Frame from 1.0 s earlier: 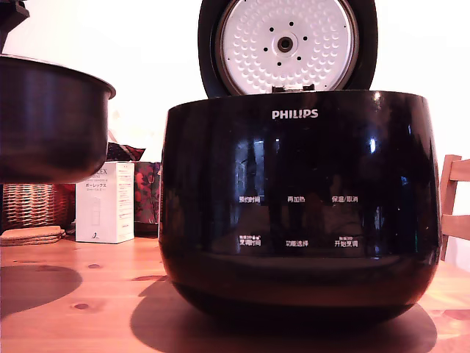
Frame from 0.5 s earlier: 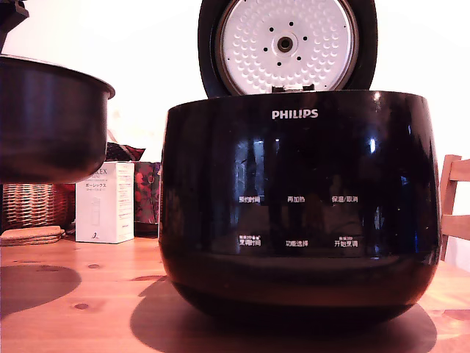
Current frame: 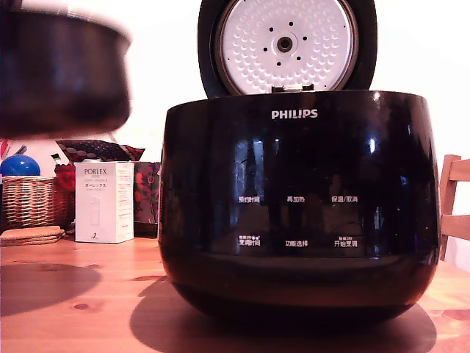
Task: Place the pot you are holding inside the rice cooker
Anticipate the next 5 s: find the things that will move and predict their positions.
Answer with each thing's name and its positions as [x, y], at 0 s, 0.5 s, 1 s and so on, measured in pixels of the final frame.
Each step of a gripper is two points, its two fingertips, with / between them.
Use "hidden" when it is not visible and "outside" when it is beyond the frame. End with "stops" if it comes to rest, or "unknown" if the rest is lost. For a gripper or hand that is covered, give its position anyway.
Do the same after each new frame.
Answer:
dark metal inner pot: [38, 75] [114, 26] [180, 7] [230, 29] [268, 53] [280, 73] [284, 83] [288, 102] [293, 115] [299, 118] [303, 131]
black Philips rice cooker: [297, 173] [297, 173] [297, 173] [297, 173] [297, 173] [297, 173] [297, 173] [297, 173] [299, 173] [305, 173] [308, 173]
black robot gripper: [1, 44]/[9, 35] outside outside outside [238, 39]/[243, 32] [251, 67]/[256, 60] [255, 80]/[260, 73] [251, 95]/[258, 88] [253, 103]/[261, 97] [266, 101]/[274, 94] [266, 99]/[276, 93]

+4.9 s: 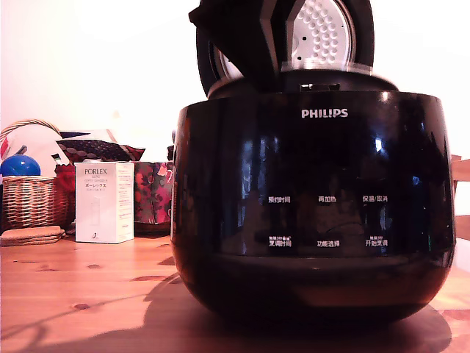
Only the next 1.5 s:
dark metal inner pot: [303, 127] [303, 145] stops
black robot gripper: [271, 100]/[281, 94] [245, 97]/[256, 90] [228, 52]/[236, 49] [159, 76]/[164, 74]

